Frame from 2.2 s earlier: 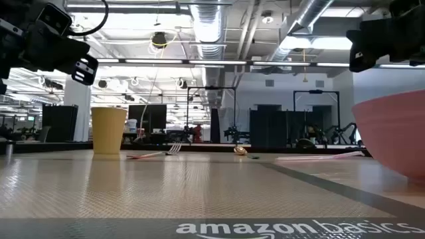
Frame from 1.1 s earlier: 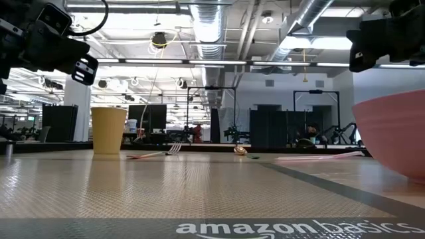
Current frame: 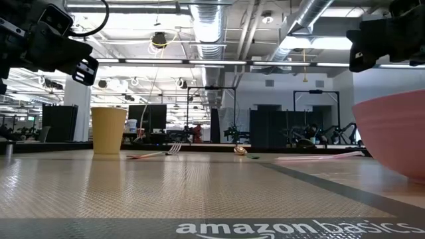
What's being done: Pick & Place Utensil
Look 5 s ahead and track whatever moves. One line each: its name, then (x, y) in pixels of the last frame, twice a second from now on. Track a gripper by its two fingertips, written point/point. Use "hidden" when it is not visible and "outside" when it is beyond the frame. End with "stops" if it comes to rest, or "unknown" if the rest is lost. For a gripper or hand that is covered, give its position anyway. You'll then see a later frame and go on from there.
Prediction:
robot's left gripper: (89, 49)/(88, 49) (89, 49)/(88, 48) (89, 46)/(88, 46) (90, 44)/(89, 43) (96, 32)/(95, 31) (115, 29)/(107, 21) (154, 20)/(148, 12) (160, 19)/(154, 12) stops
robot's right gripper: (360, 28)/(348, 35) (360, 28)/(348, 35) (360, 28)/(348, 35) (360, 28)/(348, 35) (360, 27)/(348, 34) (359, 0)/(348, 9) (349, 9)/(339, 20) (364, 36)/(349, 49) (378, 108)/(350, 118) (389, 149)/(368, 151) (387, 149)/(386, 149)

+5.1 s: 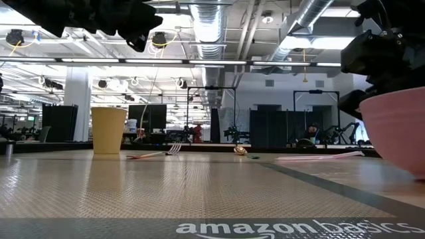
pink bowl: (402, 130) (380, 77) (329, 38) (227, 34) (170, 55) (125, 81) (81, 108) (73, 116) (68, 121) stops
robot's right gripper: (385, 147)/(383, 148) (353, 119)/(351, 120) (277, 63)/(276, 64) (197, 53)/(197, 54) (127, 85)/(127, 86) (98, 122)/(99, 123) (101, 130)/(104, 133) (97, 124)/(106, 132) (104, 96)/(112, 105) (136, 88)/(140, 95) (178, 51)/(179, 60)

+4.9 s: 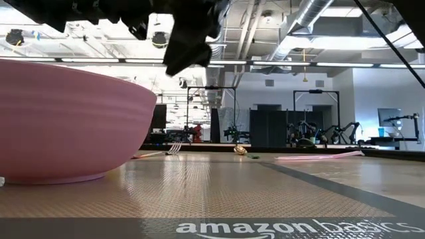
robot's left gripper: (162, 7)/outside (161, 13)/(155, 5) (165, 37)/(162, 31) (185, 75)/(186, 72) (183, 94)/(187, 93) (169, 118)/(173, 119) (163, 138)/(168, 138) (160, 150)/(165, 151) (161, 152)/(162, 152) (166, 142)/(166, 142) (166, 141)/(168, 141)
robot's right gripper: (170, 60)/(171, 69) (220, 32)/(220, 39) (269, 53)/(269, 58) (279, 71)/(280, 75) stops

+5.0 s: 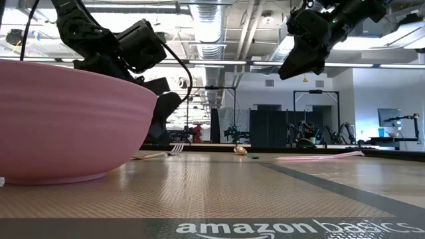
pink bowl: (68, 121) (68, 121) (68, 121) (68, 121) (68, 121) (68, 121) (68, 120) (68, 118) (68, 117) (72, 112) (74, 118)
fork with orange handle: (157, 154) (157, 154) (163, 153) (165, 134) (151, 72) (139, 36) hidden hidden hidden hidden hidden
robot's left gripper: (166, 141)/(168, 141) (159, 153)/(165, 154) (163, 155)/(164, 155) (172, 130)/(173, 130) (176, 67)/(177, 66) (155, 36)/(155, 34) (97, 26)/(97, 24) (19, 57)/(18, 55) (31, 117)/(30, 115) (47, 121)/(46, 116) (86, 117)/(87, 109)

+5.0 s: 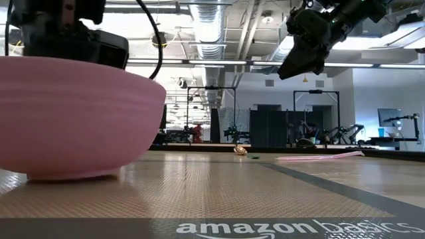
gold spoon with green handle: (246, 153) (246, 153) (246, 153) (246, 153) (244, 154) (241, 154) (239, 154) (249, 150) (258, 146) (271, 92) (258, 48)
robot's left gripper: (86, 117)/(87, 109) (137, 81)/(137, 72) (169, 74)/(168, 68) (174, 77)/(173, 72) (173, 77)/(173, 72) (173, 77)/(172, 72) (174, 77)/(172, 72) (174, 77)/(172, 72) (174, 77)/(172, 72) (174, 77)/(172, 72) (180, 81)/(179, 79)
robot's right gripper: (278, 74)/(280, 78) (267, 85)/(269, 88) (249, 120)/(254, 121) (242, 145)/(248, 146) (235, 160)/(240, 160) (239, 162)/(240, 162) (230, 159)/(230, 159) (224, 150)/(224, 150) (261, 153)/(261, 153) (260, 89)/(260, 89) (254, 44)/(254, 45)

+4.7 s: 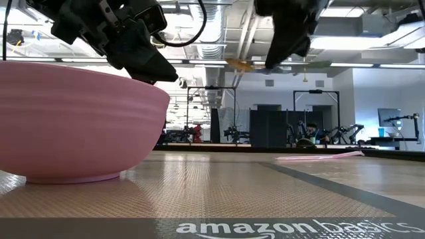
gold spoon with green handle: (278, 64) (245, 37) (207, 31) (175, 67) (158, 88) (164, 89) (167, 92) (165, 93) (162, 96) (155, 99) (154, 100)
robot's left gripper: (174, 77)/(172, 73) (183, 83)/(182, 81) (183, 86)/(184, 86) (183, 87)/(184, 87) (183, 87)/(184, 87) (183, 63)/(183, 62) (146, 57)/(144, 52) (106, 88)/(106, 88) (107, 92)/(106, 92) stops
robot's right gripper: (268, 67)/(268, 68) (232, 36)/(232, 36) (186, 27)/(186, 28) (120, 48)/(120, 49) (120, 83)/(121, 84) (136, 92)/(137, 93) (136, 95)/(136, 95) (136, 96)/(136, 97) (136, 95)/(137, 97) (133, 91)/(138, 100) (129, 87)/(134, 96)

